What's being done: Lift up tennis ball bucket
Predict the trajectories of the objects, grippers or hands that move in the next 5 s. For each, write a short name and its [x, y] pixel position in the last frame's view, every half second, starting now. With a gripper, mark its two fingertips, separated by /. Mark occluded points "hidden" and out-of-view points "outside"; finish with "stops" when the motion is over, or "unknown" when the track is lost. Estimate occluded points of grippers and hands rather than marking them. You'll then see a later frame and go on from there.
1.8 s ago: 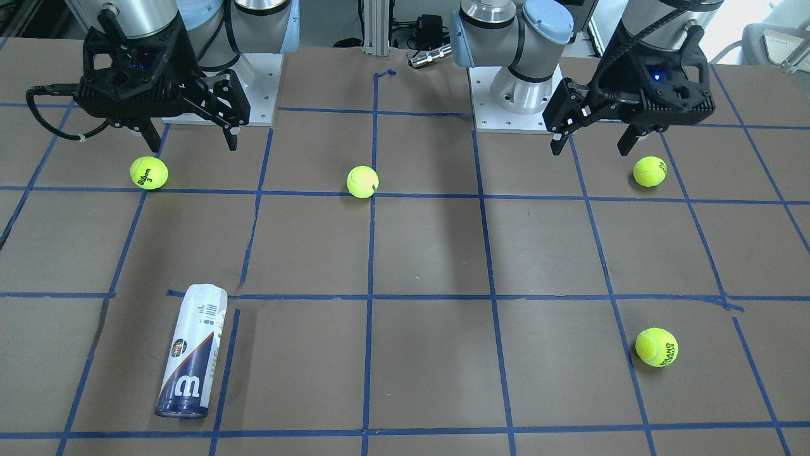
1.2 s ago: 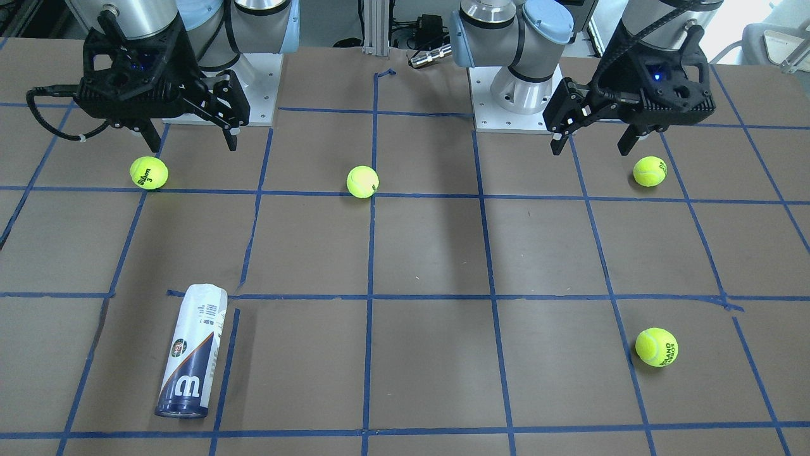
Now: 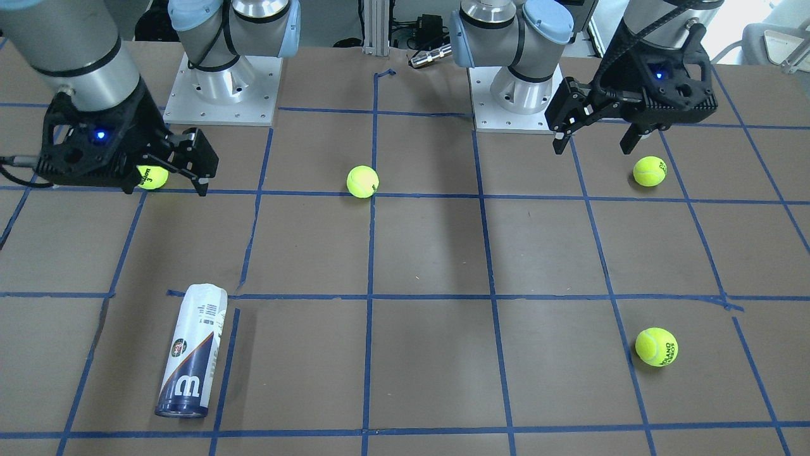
white and blue tennis ball can: [192, 351] [192, 351] [192, 351] [192, 351] [192, 351] [192, 352] [191, 352] [190, 353] [225, 347] [289, 335] [362, 322]
robot's left gripper: [620, 151]/[558, 152] [620, 150]/[558, 151] [622, 150]/[560, 151] [622, 150]/[560, 151] [622, 150]/[560, 151] [622, 150]/[560, 151] [622, 150]/[560, 151] [622, 150]/[560, 151] [622, 150]/[560, 151] [624, 150]/[562, 151] [652, 150]/[587, 152]
robot's right gripper: [202, 193]/[135, 191] [188, 275]/[126, 273] [202, 332]/[146, 330] [215, 347]/[163, 346] [222, 350]/[173, 349] [227, 348]/[178, 347] [223, 348]/[185, 347] [217, 350]/[188, 349] [236, 345]/[204, 347] [325, 332]/[292, 339] [383, 309]/[348, 316]

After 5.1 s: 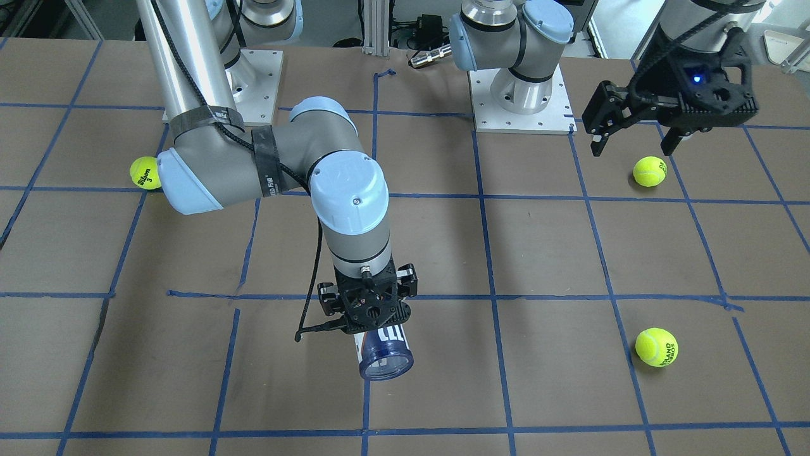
white and blue tennis ball can: [377, 319] [402, 311] [426, 302] [439, 298] [441, 298] [443, 299] [445, 307] stops
robot's left gripper: [661, 151]/[596, 153] [688, 152]/[626, 154] [691, 151]/[630, 154] [699, 150]/[638, 154] [698, 150]/[638, 154] [695, 149]/[635, 153] [695, 148]/[635, 152] [695, 148]/[635, 152] [694, 147]/[634, 151] [677, 156]/[620, 156] [633, 205]/[583, 199]
robot's right gripper: [391, 305]/[354, 314] [407, 295]/[374, 314] [435, 289]/[413, 315] [441, 285]/[432, 316] [439, 286]/[439, 319] [440, 285]/[441, 320] [436, 285]/[437, 323] [437, 282]/[438, 323] [427, 260]/[425, 303] [369, 225]/[350, 274] [270, 181]/[220, 226]

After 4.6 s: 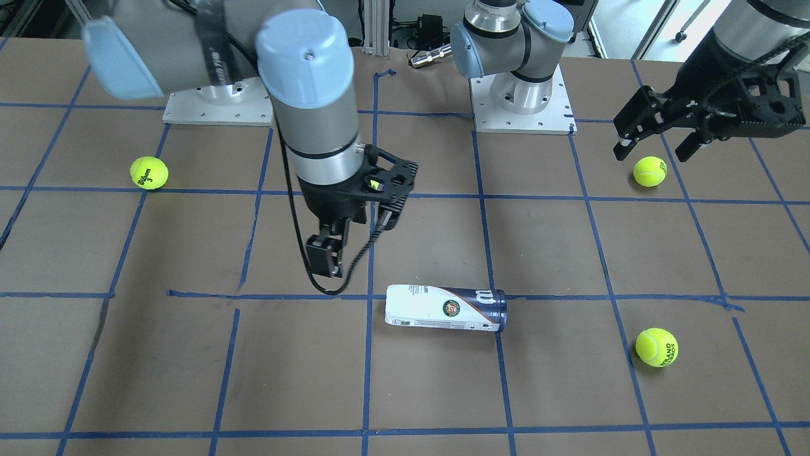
white and blue tennis ball can: [445, 308] [445, 308] [445, 308] [445, 308] [445, 308] [445, 308] [445, 308] [445, 308] [443, 308] [462, 319] [481, 330]
robot's left gripper: [674, 159]/[617, 158] [627, 211]/[578, 204] [579, 254]/[540, 243] [548, 286]/[514, 269] [528, 298]/[499, 280] [517, 304]/[489, 288] [502, 307]/[474, 290] [494, 306]/[469, 293] [483, 304]/[476, 302] [494, 313]/[488, 312] [496, 319]/[496, 319]
robot's right gripper: [358, 222]/[336, 271] [262, 176]/[210, 219] [197, 166]/[123, 189] [184, 159]/[109, 158] [192, 157]/[123, 147] [195, 158]/[129, 147] [203, 159]/[137, 150] stops

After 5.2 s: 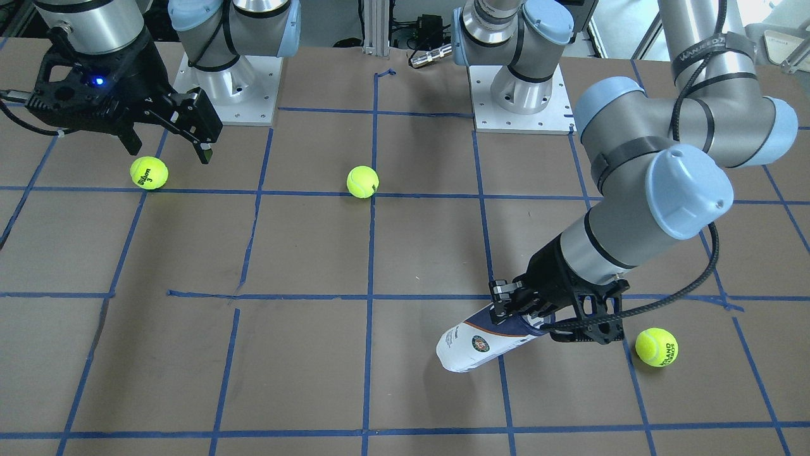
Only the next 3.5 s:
white and blue tennis ball can: [490, 336] [483, 337] [476, 339] stops
robot's left gripper: [495, 319]/[495, 319] [482, 320]/[482, 320] [468, 326]/[468, 326] [459, 323]/[455, 322] [487, 307]/[433, 299] [528, 266]/[462, 257] [596, 219]/[529, 213] [615, 184]/[553, 178]

